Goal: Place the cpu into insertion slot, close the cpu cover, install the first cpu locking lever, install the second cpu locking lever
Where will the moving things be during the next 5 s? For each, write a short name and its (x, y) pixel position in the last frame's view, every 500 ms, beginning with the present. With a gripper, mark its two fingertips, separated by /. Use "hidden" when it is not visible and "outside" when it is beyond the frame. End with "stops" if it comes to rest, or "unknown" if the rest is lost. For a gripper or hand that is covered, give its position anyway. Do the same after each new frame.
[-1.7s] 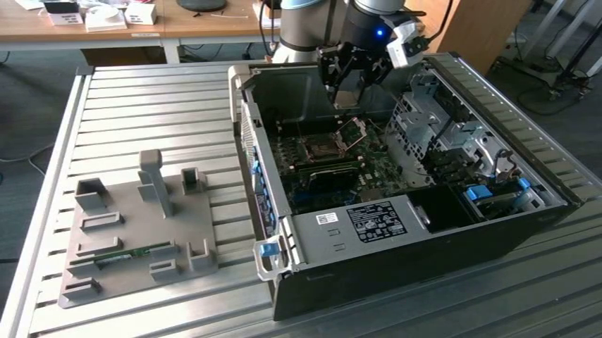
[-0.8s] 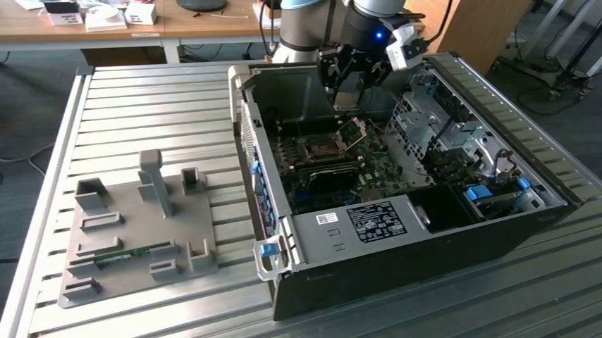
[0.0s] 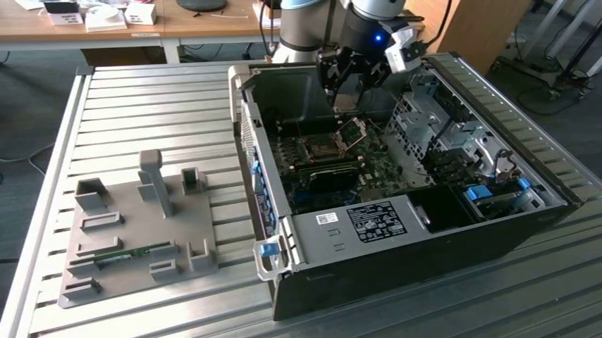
square silver CPU: (345, 103) (345, 104) (345, 105) (344, 106) (343, 108) (343, 109) (342, 111) (340, 113) stops
gripper: (354, 102)/(333, 104) (354, 103)/(333, 105) (354, 104)/(333, 105) (353, 104)/(332, 106) (352, 105)/(331, 106) (352, 106)/(331, 108) (351, 109)/(330, 111) (349, 112)/(329, 113) stops

